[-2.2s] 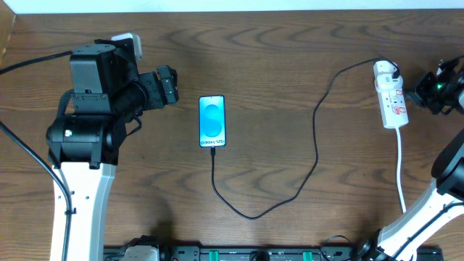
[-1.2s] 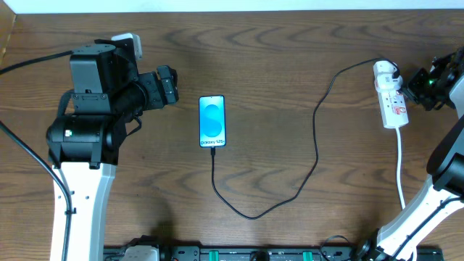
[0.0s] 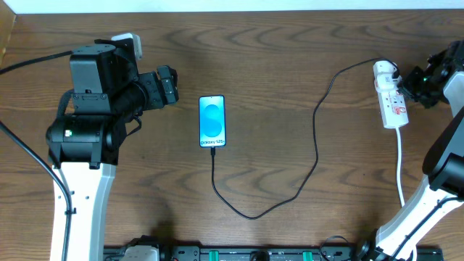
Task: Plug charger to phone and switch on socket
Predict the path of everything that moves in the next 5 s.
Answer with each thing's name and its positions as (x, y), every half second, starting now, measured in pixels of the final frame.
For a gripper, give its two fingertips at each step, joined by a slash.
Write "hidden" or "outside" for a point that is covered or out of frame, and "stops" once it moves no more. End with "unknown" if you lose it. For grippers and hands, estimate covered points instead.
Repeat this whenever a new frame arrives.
robot's right gripper: (400, 90)/(400, 90) (399, 90)/(399, 90) (399, 89)/(399, 89) (398, 89)/(398, 89) (398, 89)/(398, 89) (398, 89)/(398, 89) (371, 95)/(371, 95) (368, 94)/(368, 94) (445, 73)/(445, 73) (337, 105)/(373, 94) (337, 114)/(374, 101)

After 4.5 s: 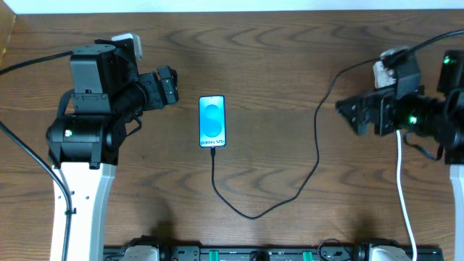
robot's left gripper: (136, 80)/(174, 75) (136, 80)/(174, 75) (136, 80)/(174, 75) (135, 80)/(173, 75) (135, 80)/(173, 74) (135, 80)/(173, 74) (135, 80)/(173, 74) (136, 83)/(173, 77) (132, 106)/(169, 103) (142, 139)/(177, 140) (141, 146)/(176, 148)
robot's right gripper: (337, 105)/(373, 94) (337, 114)/(374, 101) (341, 108)/(381, 91) (356, 129)/(404, 118) (347, 143)/(391, 137) (344, 147)/(385, 142) stops

